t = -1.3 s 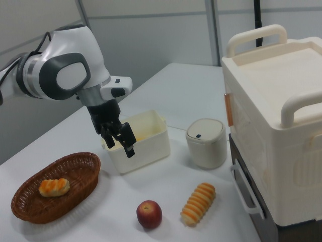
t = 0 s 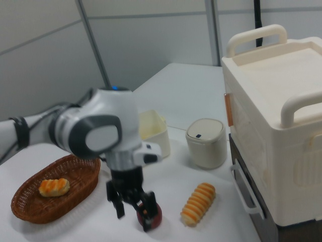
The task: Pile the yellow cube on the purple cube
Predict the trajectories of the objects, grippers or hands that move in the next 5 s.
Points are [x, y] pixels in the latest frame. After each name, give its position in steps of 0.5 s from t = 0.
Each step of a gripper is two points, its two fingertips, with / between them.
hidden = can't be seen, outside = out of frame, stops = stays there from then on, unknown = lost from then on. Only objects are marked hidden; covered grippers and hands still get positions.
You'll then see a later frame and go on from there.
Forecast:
yellow cube: hidden hidden hidden hidden hidden [162, 239] [177, 239] hidden hidden hidden hidden
gripper: [146, 228]/[122, 216] outside outside outside outside outside outside outside outside outside outside

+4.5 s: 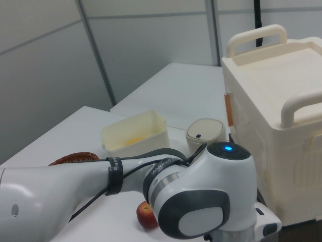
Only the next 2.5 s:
gripper: outside outside [214, 216]/[181, 207] [160, 159]/[138, 151] [144, 155]/[123, 146] [126, 151]/[106, 144]

